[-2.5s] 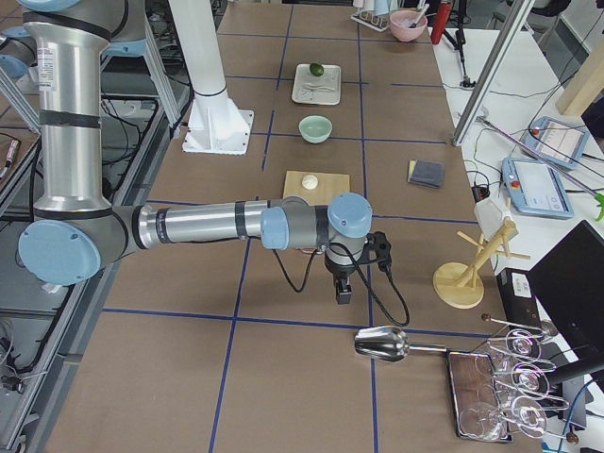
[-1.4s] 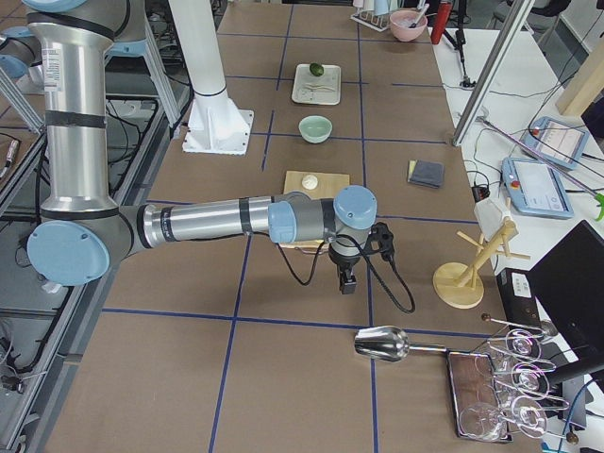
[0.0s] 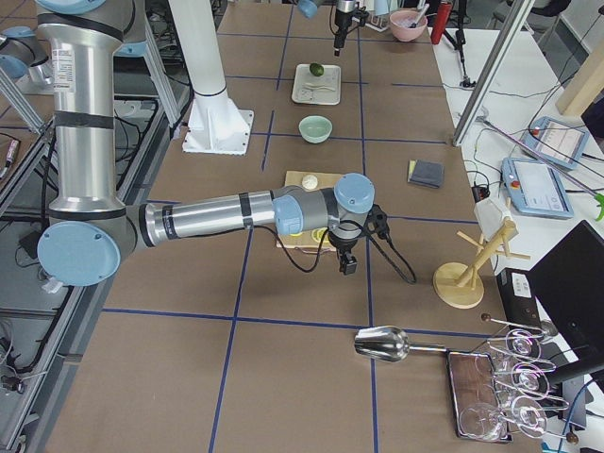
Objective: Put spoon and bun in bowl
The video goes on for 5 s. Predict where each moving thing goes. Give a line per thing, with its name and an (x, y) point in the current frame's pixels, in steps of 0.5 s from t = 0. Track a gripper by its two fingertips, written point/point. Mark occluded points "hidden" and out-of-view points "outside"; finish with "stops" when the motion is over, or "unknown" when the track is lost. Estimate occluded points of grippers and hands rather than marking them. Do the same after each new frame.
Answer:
white spoon: (318, 88) (318, 88) (318, 88) (318, 88) (318, 88) (318, 87) (318, 89) (319, 93) (319, 98) (319, 107) (320, 116)
robot's left gripper: (341, 46)/(336, 54) (340, 67)/(337, 76) (341, 73)/(338, 83) (336, 77)/(333, 88) (331, 82)/(328, 92) (327, 85)/(325, 93) (326, 88)/(326, 90) (329, 90)/(328, 91) (328, 102)/(327, 103) (326, 113)/(325, 114) (329, 119)/(328, 120)

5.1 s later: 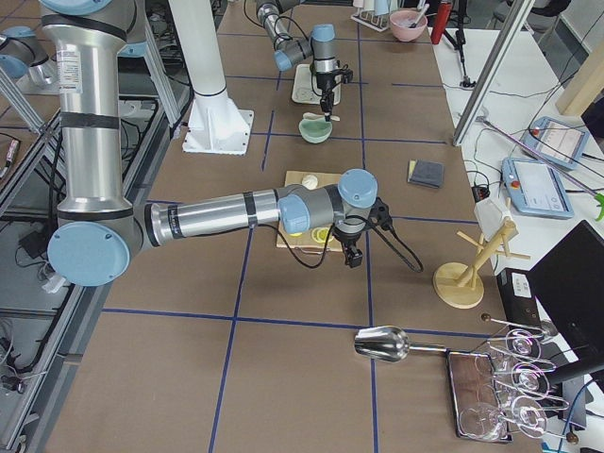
white spoon: (320, 117) (321, 122) (321, 128) hidden hidden (322, 130) (322, 130) (322, 130) hidden hidden (322, 130)
white round bun: (310, 181) hidden hidden hidden (310, 181) (310, 181) (310, 181) (310, 179) (314, 165) (315, 139) (312, 123)
robot's left gripper: (329, 119)/(328, 121) (332, 120)/(331, 121) (337, 113)/(333, 118) (347, 89)/(344, 95) (352, 70)/(347, 76) (352, 68)/(348, 74) (353, 67)/(348, 74) (353, 67)/(349, 73) (355, 63)/(351, 70) (356, 52)/(352, 58) (357, 48)/(353, 54)
robot's right gripper: (336, 235)/(348, 262) (335, 234)/(347, 261) (333, 220)/(345, 245) (328, 169)/(333, 192) (310, 160)/(310, 179) (307, 168)/(308, 185) (308, 173)/(309, 188) (309, 175)/(309, 186) (311, 169)/(311, 171) (317, 131)/(317, 134) (314, 116)/(313, 122)

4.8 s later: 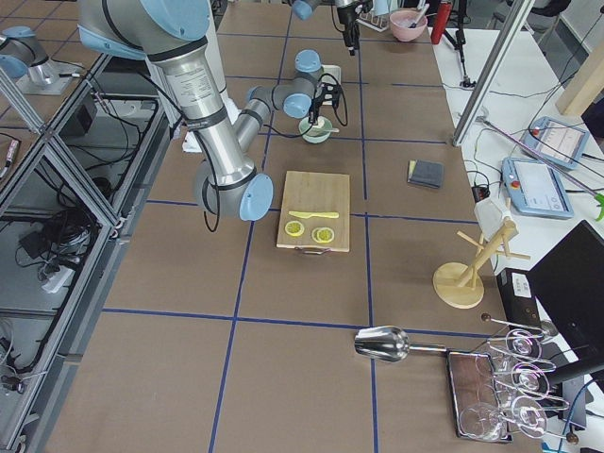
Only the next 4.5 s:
robot's left gripper: (357, 49)/(353, 55) (357, 48)/(353, 54) (356, 48)/(352, 54) (358, 38)/(351, 46) (362, 2)/(353, 11) outside/(345, 0) outside/(344, 2) outside/(344, 1) outside/(340, 1) outside
robot's right gripper: (315, 119)/(314, 124) (314, 113)/(313, 123) (318, 113)/(315, 128) (329, 142)/(327, 162) (337, 190)/(341, 213) (334, 244)/(343, 272) (326, 274)/(337, 304) (329, 275)/(339, 306) (330, 271)/(340, 302) (333, 268)/(343, 299)

